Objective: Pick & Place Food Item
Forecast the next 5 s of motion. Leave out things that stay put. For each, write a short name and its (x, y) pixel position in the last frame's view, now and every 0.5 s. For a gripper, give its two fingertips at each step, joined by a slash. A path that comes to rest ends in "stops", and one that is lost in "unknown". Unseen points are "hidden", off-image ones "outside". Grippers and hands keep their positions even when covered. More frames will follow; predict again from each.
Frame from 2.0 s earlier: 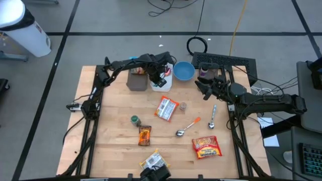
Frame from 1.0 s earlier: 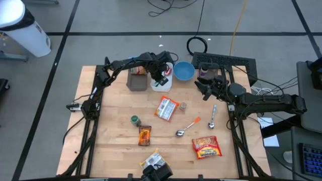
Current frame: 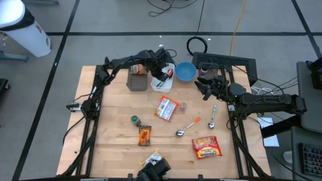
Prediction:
robot's left gripper: (161, 80)/(163, 81) (157, 74)/(160, 76) (161, 71)/(165, 73) (165, 66)/(168, 67) (163, 62)/(167, 64) (166, 57)/(169, 59) (157, 49)/(160, 52) (141, 74)/(142, 78) (136, 90)/(134, 92) (135, 79)/(135, 81) (142, 94)/(143, 98)
robot's right gripper: (195, 81)/(197, 78) (195, 82)/(197, 79) (195, 82)/(197, 79) (195, 82)/(197, 79) (195, 81)/(197, 79) (195, 81)/(197, 79) (195, 81)/(197, 78) (194, 81)/(196, 79) (188, 83)/(191, 82) (186, 84)/(188, 82) (186, 85)/(188, 83)

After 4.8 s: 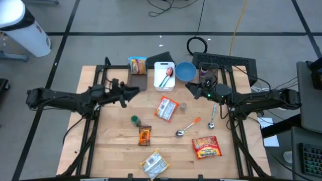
robot's left gripper: (140, 88)/(141, 91) (143, 101)/(144, 105) (142, 118)/(142, 122) (142, 135)/(142, 139) (148, 126)/(148, 130) (148, 129)/(147, 132) (149, 140)/(148, 143) (162, 146)/(161, 150) (161, 147)/(160, 151) (156, 149)/(155, 153) (157, 149)/(156, 153)
robot's right gripper: (186, 84)/(188, 83) (185, 85)/(187, 84) (185, 87)/(187, 85) (185, 87)/(187, 85) (183, 92)/(185, 90) (183, 99)/(184, 96) (185, 103)/(185, 100) (202, 112)/(200, 107) (206, 120)/(203, 115) (205, 119)/(203, 114) (205, 117)/(203, 112)

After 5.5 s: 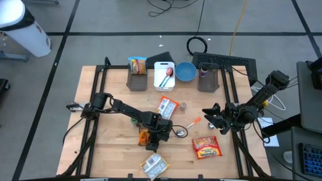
yellow and silver snack packet: (154, 165) (154, 165) (155, 164) (164, 148) (168, 127) (173, 126) (177, 120) (177, 119) (175, 117) stops
robot's left gripper: (156, 150)/(155, 154) (156, 152)/(156, 153) (157, 152)/(157, 152) (163, 141)/(163, 141) (167, 131)/(167, 131) (171, 118)/(171, 118) (173, 115)/(173, 115) (173, 115)/(172, 115) (172, 113)/(172, 113) stops
robot's right gripper: (205, 116)/(202, 111) (204, 115)/(203, 110) (204, 115)/(203, 110) (204, 115)/(202, 110) (202, 118)/(200, 113) (194, 119)/(193, 114) (186, 115)/(185, 111) (186, 115)/(183, 111) (182, 118)/(176, 114) (182, 120)/(174, 116) (182, 122)/(173, 119)

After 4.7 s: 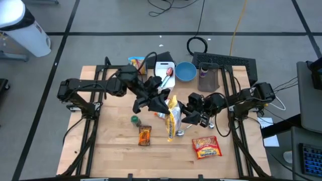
yellow and silver snack packet: (174, 118) (173, 120) (167, 126) (165, 138) (165, 137) (165, 140) (163, 140) (162, 139) (161, 139) (161, 137) (164, 135)
robot's left gripper: (170, 114)/(170, 114) (170, 113)/(170, 113) (165, 120)/(165, 120) (162, 130)/(162, 130) (160, 131)/(160, 131) (162, 136)/(162, 136) (161, 133)/(161, 133) (160, 133)/(160, 133) (161, 130)/(161, 130) (164, 128)/(164, 128) (167, 125)/(165, 125)
robot's right gripper: (182, 120)/(174, 116) (182, 123)/(174, 120) (175, 131)/(169, 128) (173, 117)/(168, 114) (178, 115)/(171, 111) (177, 119)/(170, 115) (179, 123)/(171, 119) (178, 125)/(171, 122) (173, 124)/(173, 124) stops

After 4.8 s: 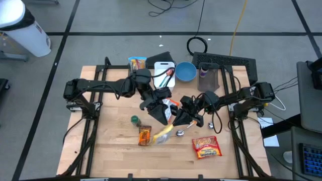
yellow and silver snack packet: (163, 135) (167, 134) (169, 129) (172, 124) (175, 117) (174, 118) (177, 110) (176, 111) (174, 112) stops
robot's left gripper: (166, 125)/(165, 125) (163, 123)/(161, 122) (161, 111)/(159, 111) (163, 96)/(163, 98) (168, 90)/(168, 92) (168, 86)/(168, 92) (171, 99)/(171, 107) (172, 105)/(171, 113) (171, 107)/(170, 112) stops
robot's right gripper: (173, 124)/(173, 124) (173, 124)/(173, 124) (176, 117)/(176, 117) (178, 113)/(178, 113) (177, 113)/(177, 113) (177, 110)/(177, 110) (178, 105)/(178, 105) stops

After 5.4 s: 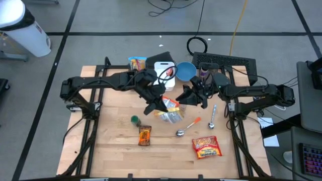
yellow and silver snack packet: (170, 115) (158, 102) (146, 90) (133, 77) (137, 70) (137, 67) (136, 67) (137, 68) (137, 70) stops
robot's left gripper: (168, 111)/(168, 111) (155, 103)/(155, 103) (138, 87)/(138, 87) (130, 75)/(130, 75) (133, 67)/(133, 67) (136, 61)/(136, 61) (134, 63)/(134, 63) (136, 64)/(136, 64) stops
robot's right gripper: (179, 102)/(176, 99) (179, 102)/(175, 99) (177, 100)/(174, 97) (174, 95)/(173, 91) (175, 94)/(174, 90) (176, 95)/(174, 92) stops

